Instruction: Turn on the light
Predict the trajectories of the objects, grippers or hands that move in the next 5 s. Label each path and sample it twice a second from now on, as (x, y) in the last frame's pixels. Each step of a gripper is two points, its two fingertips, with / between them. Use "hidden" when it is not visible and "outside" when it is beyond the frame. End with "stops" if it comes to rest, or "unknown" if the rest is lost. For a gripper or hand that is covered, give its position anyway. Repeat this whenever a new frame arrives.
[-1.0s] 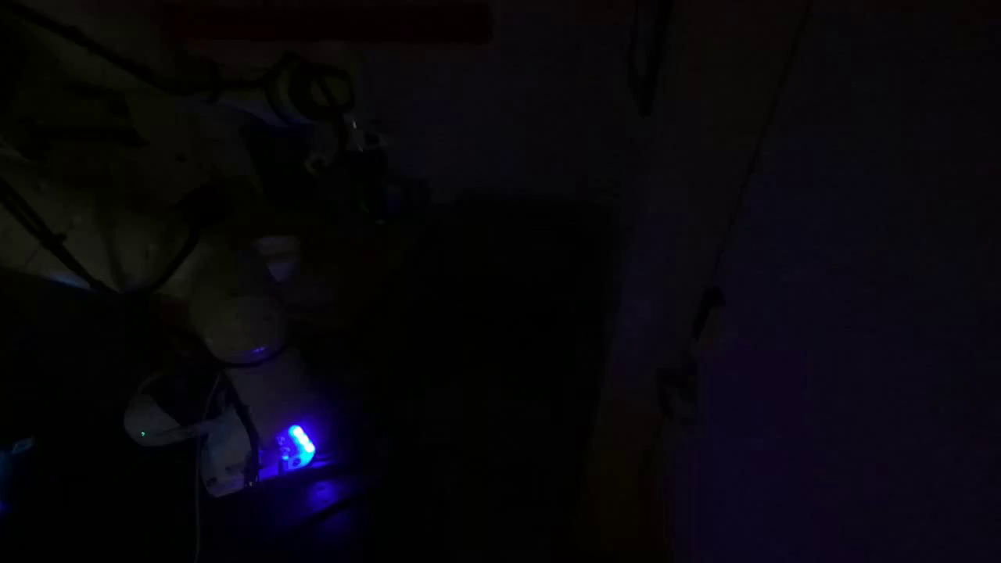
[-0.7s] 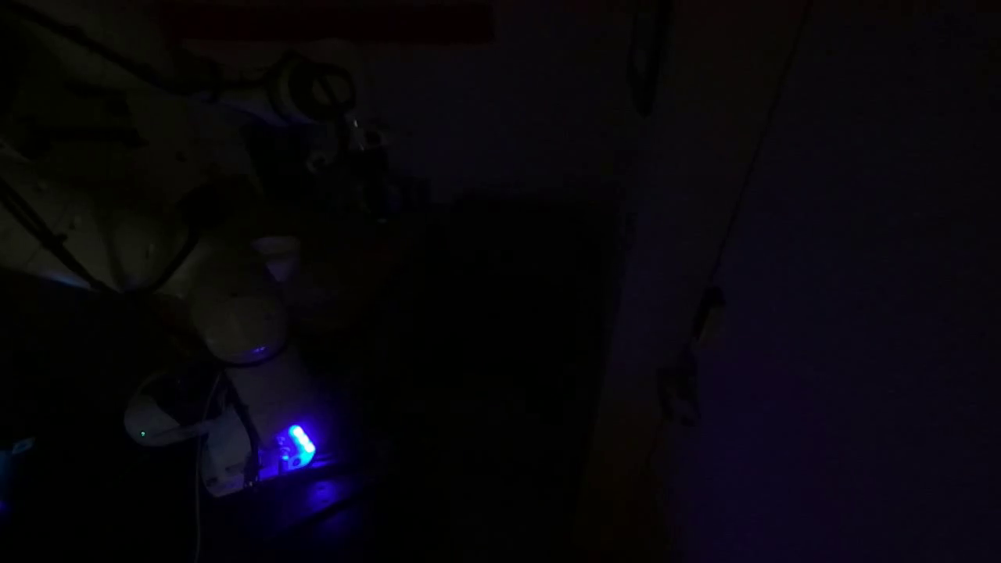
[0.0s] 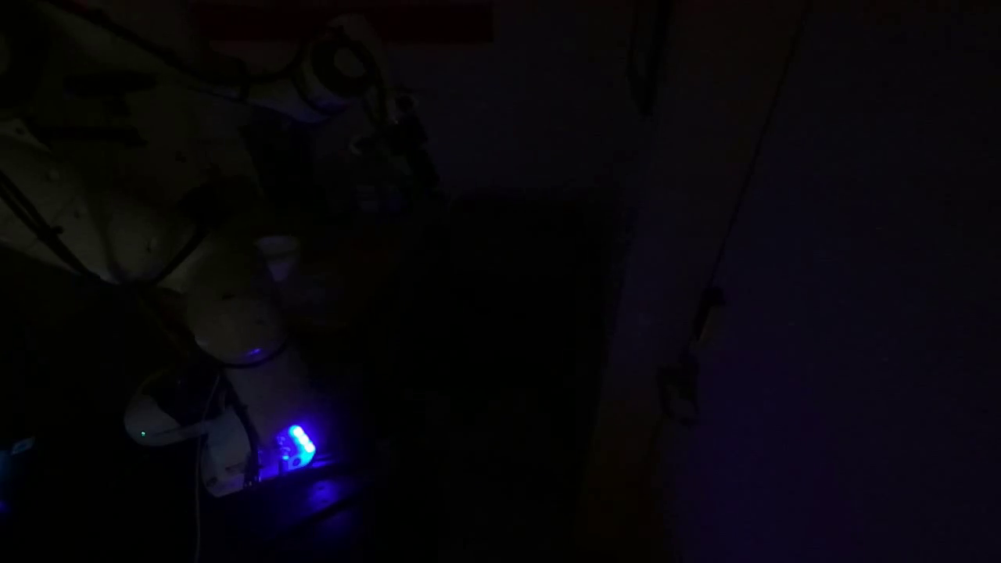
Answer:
gripper: (444, 204)/(436, 199) (478, 161)/(468, 161) (480, 162)/(470, 160) (510, 171)/(499, 164) (568, 200)/(559, 190) (598, 206)/(590, 194) (597, 209)/(589, 196) (606, 223)/(601, 212) (611, 221)/(610, 218) (621, 231)/(621, 231) (625, 231)/(625, 231)

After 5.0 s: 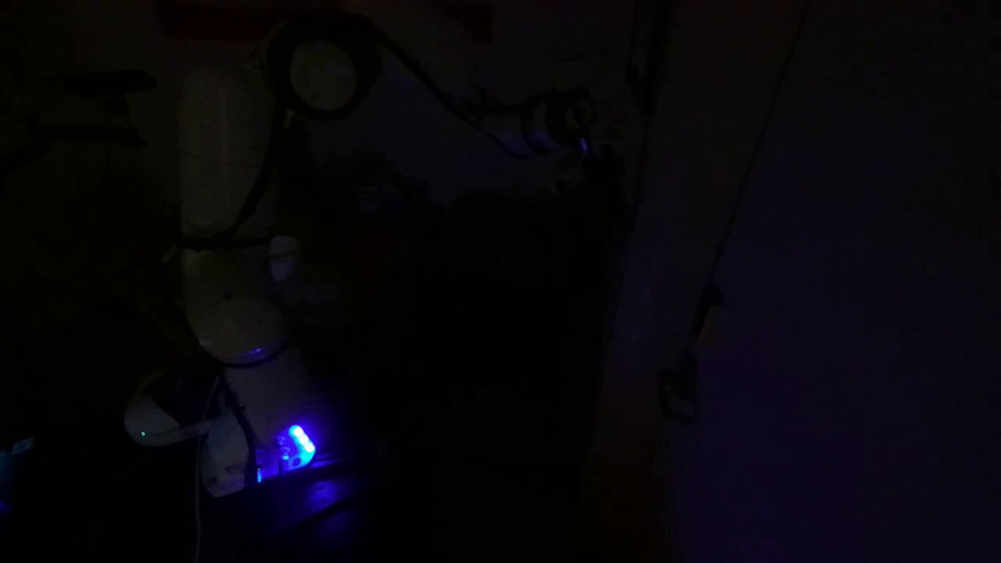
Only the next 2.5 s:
gripper: (625, 231)/(625, 231) (625, 232)/(625, 232) (625, 233)/(625, 232) (623, 238)/(623, 238) (623, 238)/(623, 238) (599, 238)/(599, 238)

